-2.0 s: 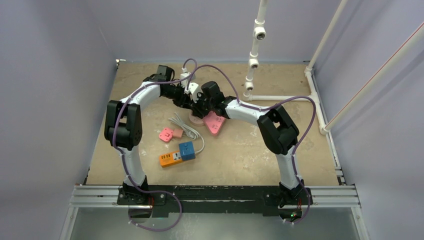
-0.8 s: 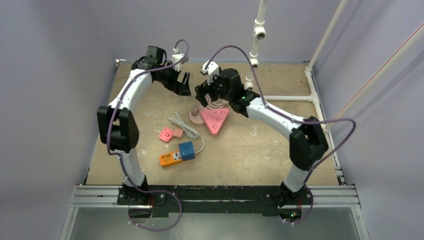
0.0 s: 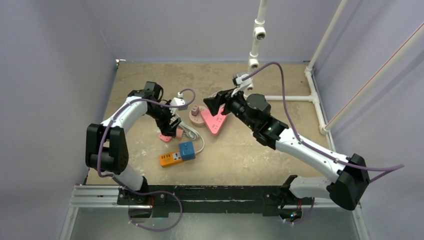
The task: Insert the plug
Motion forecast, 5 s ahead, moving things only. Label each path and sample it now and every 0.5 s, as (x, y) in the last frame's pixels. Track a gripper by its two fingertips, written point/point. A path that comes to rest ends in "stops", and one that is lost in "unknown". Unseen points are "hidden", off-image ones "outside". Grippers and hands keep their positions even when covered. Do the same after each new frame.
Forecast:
salmon cube plug: (178, 133) (178, 133) (178, 133) (181, 107) (185, 81) (181, 67) (180, 62) (181, 63) (181, 63) (184, 65) (190, 75)
robot's left gripper: (171, 123)/(176, 136) (175, 127)/(176, 139) (178, 132)/(178, 139) (170, 103)/(172, 110) (182, 83)/(186, 86) (179, 68)/(183, 65) (179, 67)/(182, 61) (179, 68)/(182, 62) (181, 68)/(184, 62) (181, 72)/(187, 63) (171, 63)/(184, 76)
robot's right gripper: (205, 99)/(219, 92) (206, 100)/(216, 96) (208, 98)/(217, 96) (206, 98)/(221, 93) (199, 91)/(213, 82) (193, 80)/(206, 74) (179, 74)/(190, 71) (175, 71)/(186, 69) (174, 67)/(183, 66) (179, 70)/(184, 69) (185, 83)/(189, 79)

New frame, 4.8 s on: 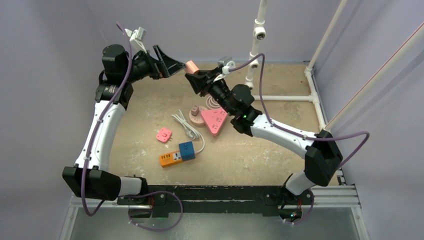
salmon cube plug: (191, 67) (187, 91) (182, 95) (180, 96) (182, 94) (188, 92) (203, 86) (217, 81) (221, 84) (223, 85) (223, 89)
coiled pink cable: (217, 101) (217, 101) (217, 101) (217, 101) (217, 101) (217, 101) (217, 101) (217, 101) (217, 101) (220, 105) (227, 114)
robot's left gripper: (173, 66)/(185, 65) (174, 75)/(176, 101) (180, 86)/(176, 108) (182, 91)/(181, 99) (184, 90)/(185, 99) (185, 93)/(186, 102) (188, 86)/(190, 109) (191, 96)/(202, 108) (193, 101)/(201, 108) (195, 106)/(198, 109) (202, 105)/(203, 108)
robot's right gripper: (186, 74)/(191, 71) (186, 98)/(189, 93) (179, 102)/(182, 97) (177, 102)/(179, 98) (179, 106)/(182, 95) (182, 102)/(185, 93) (190, 93)/(192, 91) (218, 83)/(221, 81) (220, 86)/(225, 84) (221, 86)/(225, 84) (225, 88)/(229, 85)

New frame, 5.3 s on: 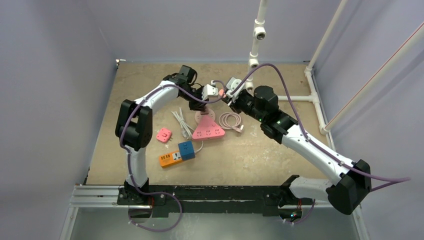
salmon cube plug: (222, 93) (220, 103) (213, 120) hidden hidden hidden (201, 107) stops
robot's left gripper: (205, 108)/(206, 111) (212, 107)/(211, 113) (201, 91)/(204, 107) (197, 95)/(196, 114) (199, 107)/(194, 126) (200, 105)/(197, 122) (202, 109)/(201, 115) (205, 103)/(205, 108) stops
robot's right gripper: (223, 97)/(226, 92) (221, 107)/(223, 102) (215, 123)/(216, 118) (206, 131)/(206, 126) (197, 123)/(198, 118) (195, 116)/(196, 111) (202, 115)/(204, 104) (207, 116)/(210, 102) (205, 112)/(208, 98) (203, 110)/(205, 102) (204, 108)/(205, 102)

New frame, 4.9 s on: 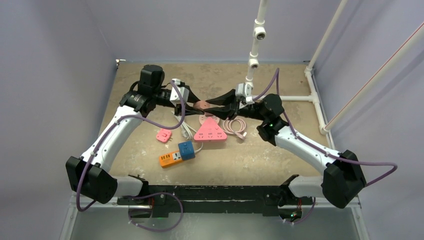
salmon cube plug: (201, 105) (204, 102) (203, 101) (206, 99) (208, 118) (208, 125) (209, 128) (215, 115) (217, 108) (211, 113) (208, 116)
pink triangular power strip: (210, 132) (210, 132) (210, 132) (210, 132) (210, 132) (210, 132) (210, 132) (210, 132) (211, 126) (211, 123) (211, 123)
round pink socket with adapter: (209, 118) (209, 118) (209, 118) (209, 118) (209, 118) (209, 118) (209, 118) (210, 118) (214, 111) (217, 108) (217, 107)
robot's left gripper: (206, 105)/(205, 111) (208, 102)/(207, 108) (206, 97)/(205, 119) (191, 97)/(195, 117) (190, 109)/(193, 126) (193, 111)/(194, 128) (198, 115)/(198, 131) (200, 124)/(197, 141) (196, 116)/(196, 134) (193, 99)/(198, 116) (197, 101)/(201, 115)
robot's right gripper: (204, 108)/(205, 103) (203, 107)/(204, 99) (203, 103)/(205, 97) (206, 105)/(207, 100) (210, 122)/(210, 117) (209, 133)/(209, 128) (209, 135)/(209, 129) (217, 117)/(218, 112) (216, 112)/(217, 106) (211, 115)/(212, 110) (207, 119)/(209, 114)

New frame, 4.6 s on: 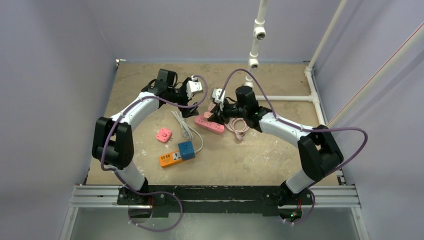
robot's left gripper: (195, 97)/(199, 114) (199, 100)/(202, 115) (201, 104)/(204, 116) (202, 105)/(206, 117) (202, 110)/(205, 121) (202, 110)/(205, 120) (202, 113)/(205, 121) (202, 117)/(203, 122) stops
robot's right gripper: (208, 118)/(209, 113) (207, 118)/(209, 114) (208, 120)/(210, 115) (209, 122)/(211, 118) (208, 124)/(210, 119) (206, 124)/(208, 119) (205, 125)/(206, 120) (203, 126)/(205, 121) (204, 126)/(205, 121) (201, 137)/(206, 119) (204, 126)/(213, 109)

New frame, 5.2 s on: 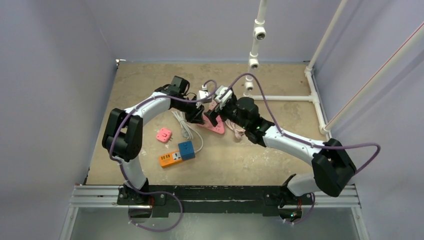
round pink socket with adapter: (218, 105) (218, 105) (218, 105) (219, 105) (221, 105) (222, 105) (222, 105) (225, 106) stops
robot's left gripper: (204, 120)/(204, 123) (204, 118)/(205, 122) (204, 119)/(205, 122) (205, 118)/(206, 121) (205, 117)/(206, 120) (206, 115)/(207, 117) (207, 113)/(207, 115) (207, 111)/(207, 113) (201, 104)/(202, 116) (203, 106)/(197, 125) (206, 116)/(200, 126)
robot's right gripper: (205, 112)/(219, 97) (214, 108)/(228, 101) (219, 101)/(229, 101) (202, 124)/(213, 123) (204, 117)/(217, 118) (206, 119)/(219, 118) (203, 119)/(215, 117) (205, 116)/(209, 115) (204, 115)/(205, 115) stops

